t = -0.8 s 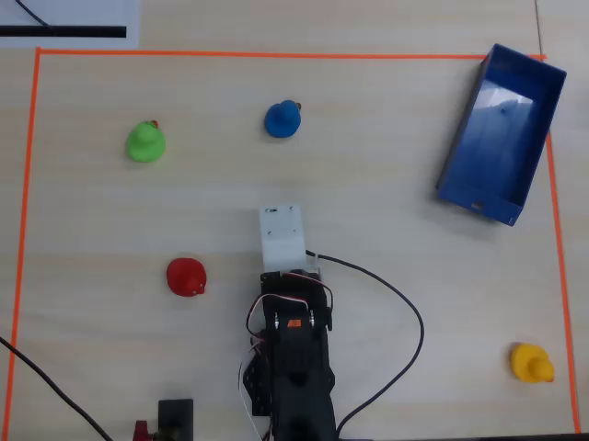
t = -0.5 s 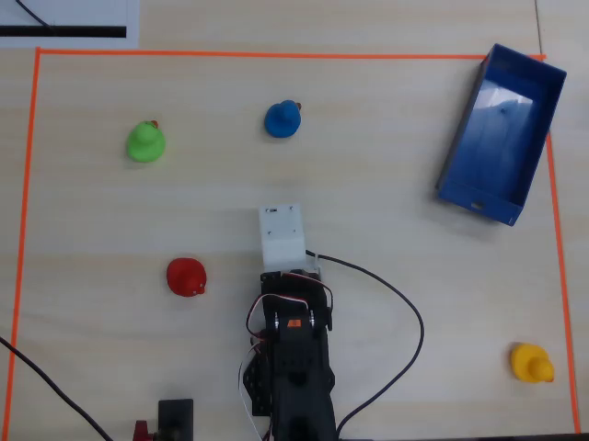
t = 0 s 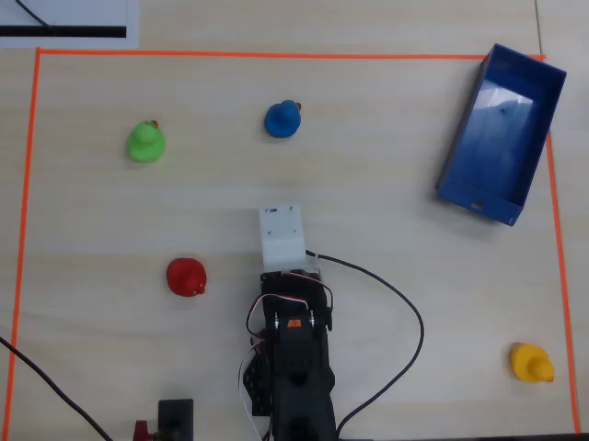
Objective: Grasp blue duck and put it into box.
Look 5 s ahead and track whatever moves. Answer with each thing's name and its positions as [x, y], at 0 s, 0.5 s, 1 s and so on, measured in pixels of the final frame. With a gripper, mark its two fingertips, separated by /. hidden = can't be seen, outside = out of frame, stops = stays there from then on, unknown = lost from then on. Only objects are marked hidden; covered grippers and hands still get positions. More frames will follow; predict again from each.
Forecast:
blue rubber duck: [283, 119] [283, 119] hidden hidden hidden [283, 119] [287, 122] hidden hidden hidden [487, 147]
black robot gripper: [283, 274]/[291, 273] [283, 274]/[291, 273] [275, 212]/[292, 216] [266, 151]/[293, 158] [258, 89]/[294, 101] [260, 89]/[305, 102] [272, 117]/[307, 125] [321, 101]/[350, 109] [423, 103]/[448, 117] [504, 140]/[524, 160] [502, 123]/[523, 159]

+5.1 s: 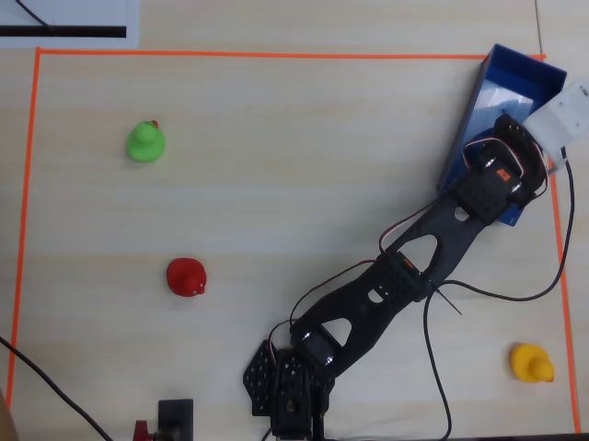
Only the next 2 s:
black robot gripper: [502, 118]/[524, 159] [320, 116]/[331, 118] [285, 266]/[292, 265] [282, 273]/[290, 272] [281, 274]/[288, 273]

